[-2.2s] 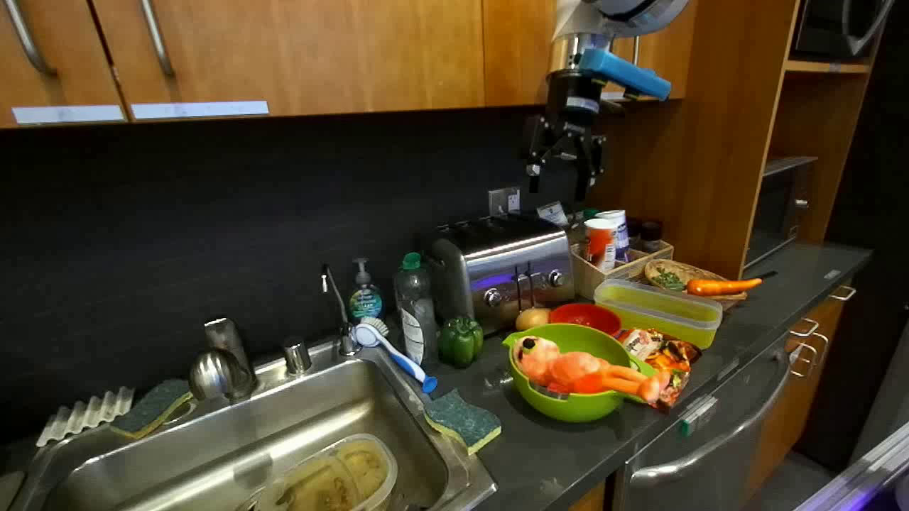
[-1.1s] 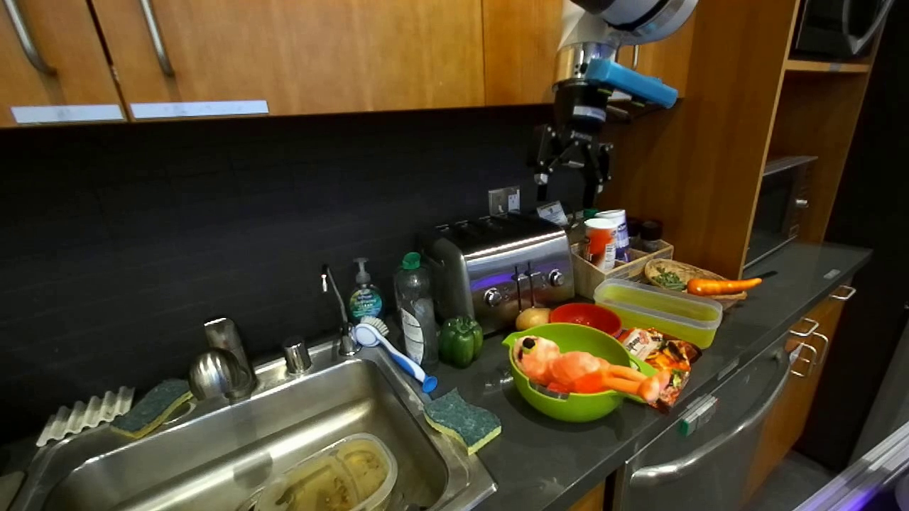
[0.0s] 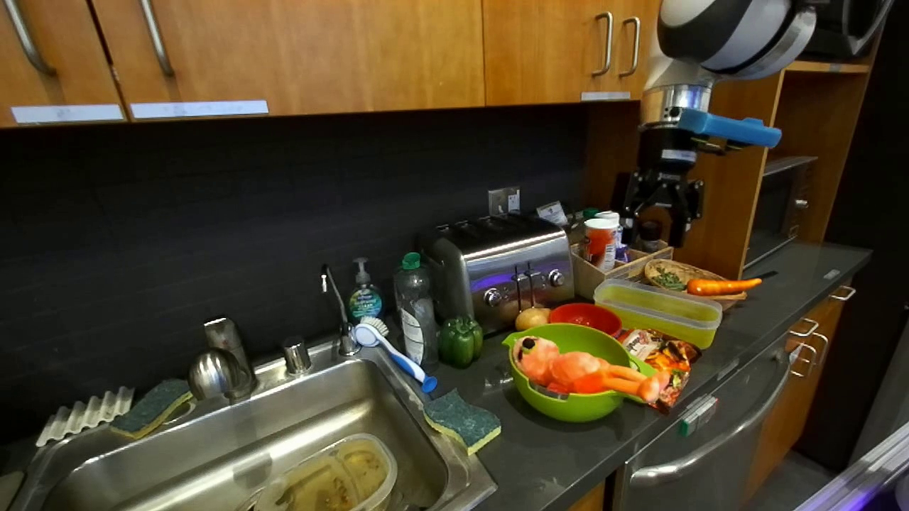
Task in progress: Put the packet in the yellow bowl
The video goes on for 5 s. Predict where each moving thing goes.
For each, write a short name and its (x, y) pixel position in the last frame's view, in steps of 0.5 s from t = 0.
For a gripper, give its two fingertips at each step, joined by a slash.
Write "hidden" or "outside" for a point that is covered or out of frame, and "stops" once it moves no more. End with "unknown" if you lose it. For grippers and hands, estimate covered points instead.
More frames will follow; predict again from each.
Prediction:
gripper: (673, 247)/(630, 245) (692, 262)/(645, 251) (683, 280)/(633, 266) (670, 305)/(620, 289) (687, 327)/(633, 312) (697, 328)/(642, 317) (687, 325)/(633, 312) (681, 320)/(627, 305) (682, 320)/(629, 305) (688, 325)/(635, 310) (697, 339)/(642, 326)

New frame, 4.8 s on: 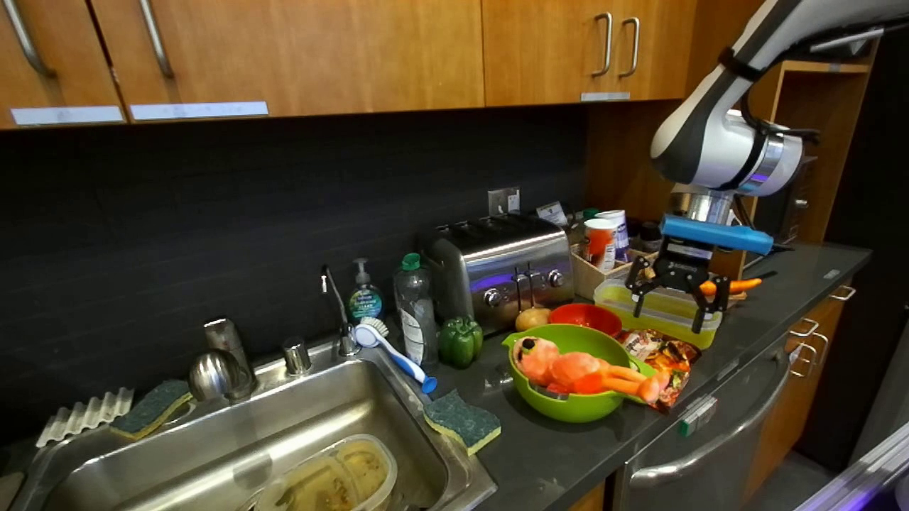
orange snack packet: (655, 363) (655, 363) (655, 363) (656, 363) (656, 359) (655, 356) (655, 355) (652, 354) (645, 348) (640, 337) (636, 319)
gripper: (692, 332)/(638, 318) (708, 350)/(652, 338) (716, 358)/(661, 349) (701, 355)/(663, 350) (678, 349)/(672, 348) (676, 349)/(675, 348) (679, 347)/(678, 347) (676, 346)/(675, 346) (666, 342)/(665, 342) (651, 316)/(650, 316) (644, 293)/(643, 293)

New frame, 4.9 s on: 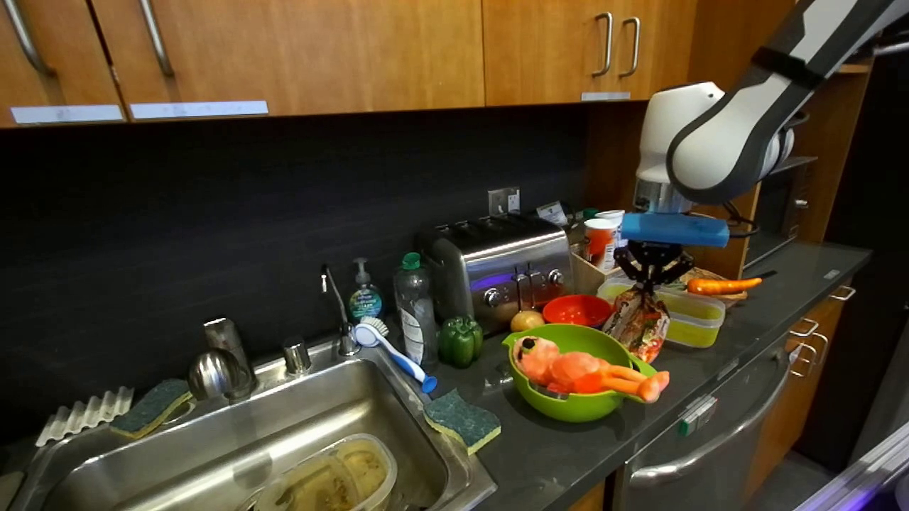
orange snack packet: (636, 325) (634, 302) (628, 258) (655, 213) (702, 198) (717, 215) (707, 241) (696, 268) (688, 277) stops
gripper: (645, 299)/(644, 299) (637, 272)/(636, 272) (633, 227)/(632, 226) (665, 180)/(664, 180) (714, 164)/(713, 163) (725, 185)/(724, 184) (714, 224)/(713, 223) (704, 243)/(703, 243) (697, 247)/(696, 247) (694, 245)/(693, 245) (690, 242)/(689, 242)

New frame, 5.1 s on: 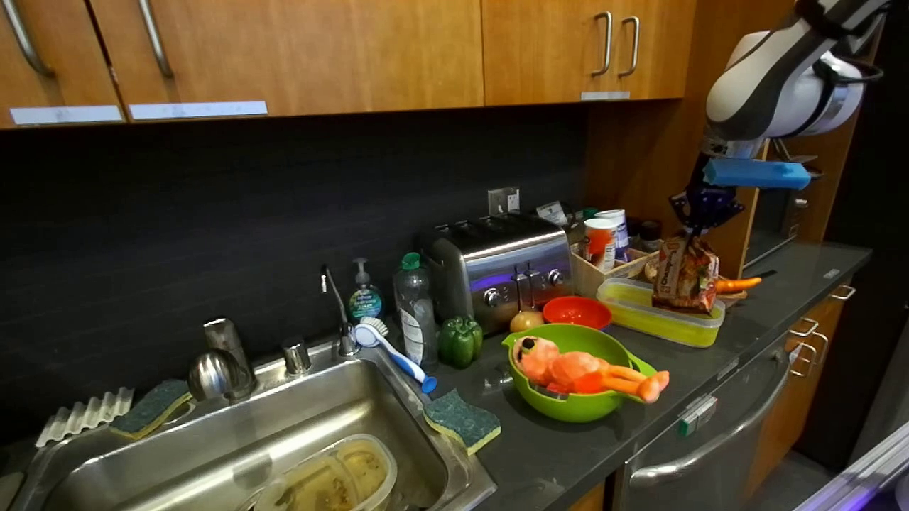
orange snack packet: (685, 277) (686, 286) (676, 284) (668, 283) (664, 287) (662, 292) stops
gripper: (689, 245)/(688, 244) (687, 257)/(687, 257) (677, 253)/(676, 254) (664, 252)/(663, 252) (665, 258)/(665, 258) (669, 266)/(669, 266) (674, 265)/(663, 271) (682, 258)/(654, 270) (707, 269)/(662, 277) (716, 270)/(662, 270) (704, 271)/(650, 261)

